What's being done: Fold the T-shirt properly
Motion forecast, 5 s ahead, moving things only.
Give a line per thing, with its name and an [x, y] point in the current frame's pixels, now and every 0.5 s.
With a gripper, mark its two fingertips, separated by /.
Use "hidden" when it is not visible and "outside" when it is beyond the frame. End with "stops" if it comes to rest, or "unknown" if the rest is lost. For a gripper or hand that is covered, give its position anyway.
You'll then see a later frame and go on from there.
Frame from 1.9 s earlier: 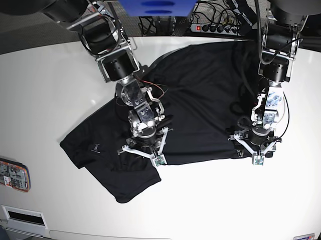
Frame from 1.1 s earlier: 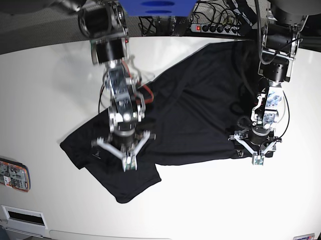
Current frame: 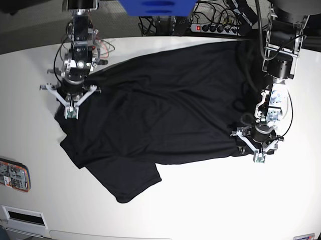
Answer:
black T-shirt: [167, 113] [163, 112] [160, 111] [159, 111] [162, 111] stops
robot's left gripper: [260, 150]/[244, 148] [260, 150]/[244, 148] [260, 150]/[244, 148] [260, 149]/[243, 147] [275, 146]/[259, 145] [284, 152]/[267, 153] [286, 126]/[271, 131] [290, 123]/[277, 129] [274, 131]/[268, 134] [274, 131]/[274, 131] [273, 131]/[272, 131]
robot's right gripper: [61, 101]/[59, 101] [46, 85]/[45, 85] [57, 80]/[43, 77] [52, 91]/[35, 86] [70, 126]/[51, 124] [90, 146]/[70, 146] [93, 146]/[73, 147] [102, 146]/[82, 148] [105, 143]/[85, 146] [120, 186]/[98, 188] [132, 172]/[115, 173]

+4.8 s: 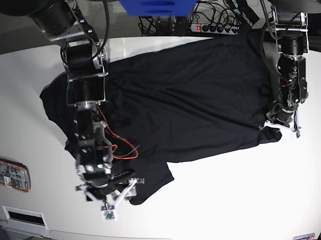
black T-shirt: [164, 110] [164, 110] [164, 110] [164, 111] [166, 116] [167, 120] [165, 121] [164, 121] [163, 121] [162, 123] [163, 125]
robot's left gripper: [273, 131]/[273, 131] [273, 131]/[272, 131] [272, 130]/[272, 130] [273, 132]/[272, 132] [282, 148]/[281, 148] [275, 155]/[275, 155] [268, 152]/[267, 152] [268, 152]/[268, 152] [268, 152]/[268, 152] [265, 158]/[265, 158] [275, 170]/[275, 170]
robot's right gripper: [122, 191]/[103, 192] [121, 185]/[105, 186] [113, 167]/[98, 167] [111, 166]/[110, 166] [106, 175]/[105, 175] [112, 181]/[102, 182] [118, 167]/[96, 166] [122, 167]/[110, 166] [116, 167]/[115, 167] [106, 186]/[105, 186] [105, 177]/[104, 177]

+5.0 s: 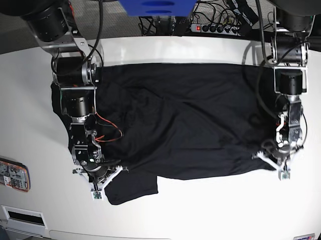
black T-shirt: [164, 125] [161, 118] [165, 107] [161, 100] [160, 98] [160, 96] [161, 94] [161, 94] [160, 94] [160, 94] [162, 102]
robot's left gripper: [274, 167]/[274, 167] [277, 151]/[277, 151] [286, 133]/[286, 133] [281, 116]/[280, 117] [277, 106]/[276, 106] [283, 107]/[282, 107] [285, 98]/[284, 98] [284, 90]/[271, 90] [276, 113]/[261, 113] [251, 108]/[237, 107] [251, 114]/[239, 114]
robot's right gripper: [104, 176]/[103, 176] [93, 169]/[92, 169] [78, 152]/[77, 152] [63, 134]/[62, 134] [65, 123]/[64, 123] [66, 106]/[65, 106] [71, 100]/[70, 100] [79, 91]/[60, 92] [63, 97]/[44, 97] [80, 123]/[59, 124] [78, 121]/[59, 119]

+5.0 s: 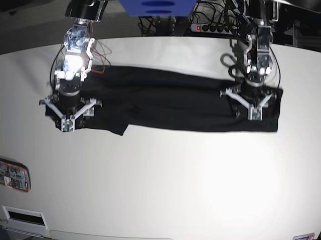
black T-shirt: [162, 102] [163, 106] [168, 105] [168, 105] [168, 105] [168, 105] [170, 106] [178, 109] [165, 109] stops
robot's left gripper: [251, 111]/[238, 111] [258, 120]/[245, 119] [287, 141]/[272, 143] [305, 128]/[291, 129] [304, 105]/[291, 106] [278, 116]/[265, 115] [274, 120]/[272, 120] [275, 128]/[274, 128] [221, 125]/[219, 124] [213, 122]/[198, 114] [188, 124]/[172, 111]
robot's right gripper: [79, 119]/[59, 117] [78, 128]/[58, 126] [111, 125]/[89, 128] [152, 103]/[130, 113] [150, 101]/[129, 111] [150, 100]/[129, 110] [150, 100]/[129, 110] [150, 99]/[129, 110] [144, 101]/[123, 111] [141, 102]/[120, 111] [117, 106]/[96, 113]

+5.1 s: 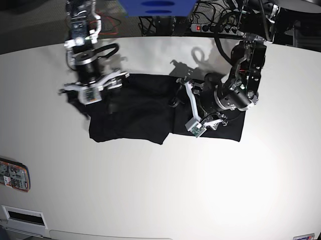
black T-shirt: [165, 109] [165, 109] [165, 109] [165, 109] [161, 110] [141, 113] [125, 117] [138, 123] [149, 124] [160, 120] [170, 114]
robot's left gripper: [188, 125]/[172, 111] [227, 150]/[204, 136] [262, 151]/[235, 142] [262, 150]/[236, 142] [261, 144]/[235, 136] [261, 144]/[235, 136] [260, 143]/[234, 135] [258, 140]/[233, 132] [253, 138]/[227, 129] [257, 133]/[232, 124] [264, 135]/[238, 126]
robot's right gripper: [101, 111]/[79, 114] [71, 122]/[58, 113] [90, 103]/[79, 97] [118, 107]/[106, 103] [122, 109]/[119, 108] [79, 113]/[77, 113] [79, 122]/[77, 123] [111, 132]/[110, 133] [137, 136]/[135, 137] [163, 122]/[162, 123] [187, 99]/[166, 114]

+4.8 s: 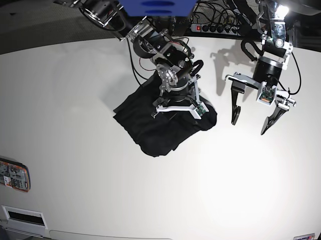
black T-shirt: [164, 116] [182, 111] [183, 108] [181, 106] [181, 105] [182, 103] [185, 100] [185, 101] [182, 106] [198, 110] [197, 106]
robot's left gripper: [264, 135]/[238, 126] [264, 135]/[239, 127] [264, 135]/[239, 126] [266, 135]/[240, 127] [265, 135]/[239, 127] [238, 109]/[216, 98] [213, 89]/[195, 77] [206, 85]/[193, 78] [209, 94]/[197, 87] [240, 114]/[228, 109] [238, 131]/[227, 125]
robot's right gripper: [176, 105]/[163, 114] [214, 103]/[186, 121] [213, 94]/[188, 112] [221, 78]/[200, 101] [230, 75]/[207, 97] [192, 115]/[164, 130] [166, 168]/[144, 175] [168, 142]/[155, 146] [164, 141]/[151, 145] [164, 124]/[150, 129] [167, 94]/[154, 102]

